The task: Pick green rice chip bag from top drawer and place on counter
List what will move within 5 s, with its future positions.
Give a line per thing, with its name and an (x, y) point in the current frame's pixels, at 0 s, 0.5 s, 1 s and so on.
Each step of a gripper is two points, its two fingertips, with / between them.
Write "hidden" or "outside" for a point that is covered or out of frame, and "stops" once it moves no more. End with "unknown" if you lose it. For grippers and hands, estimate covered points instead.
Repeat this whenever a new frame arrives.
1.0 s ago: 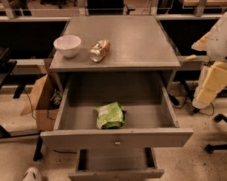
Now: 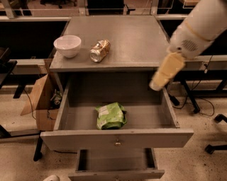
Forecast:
robot gripper with yellow fingers: (154, 87)/(171, 51) (125, 80)/(151, 55) (123, 76)/(151, 52) (118, 81)/(147, 60) (105, 98)/(135, 88) (99, 101)/(132, 95) (94, 104)/(129, 102) (94, 105)/(128, 107) (94, 106)/(128, 112) (100, 113)/(127, 118) (104, 119)/(125, 119)

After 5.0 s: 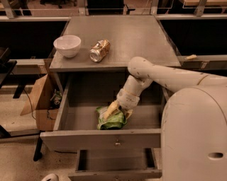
green rice chip bag: (112, 118) (125, 114) (144, 104) (167, 90) (190, 76) (181, 56) (157, 41) (156, 42) (155, 44) (151, 43) (149, 45)
robot gripper with yellow fingers: (104, 119)/(125, 119) (118, 114)/(135, 115) (138, 104)/(154, 104) (160, 91)/(177, 91) (182, 78)/(201, 78) (173, 57)/(191, 59) (151, 41)/(165, 45) (148, 41)/(161, 46) (145, 41)/(157, 48) (140, 36)/(153, 48) (134, 28)/(152, 51)

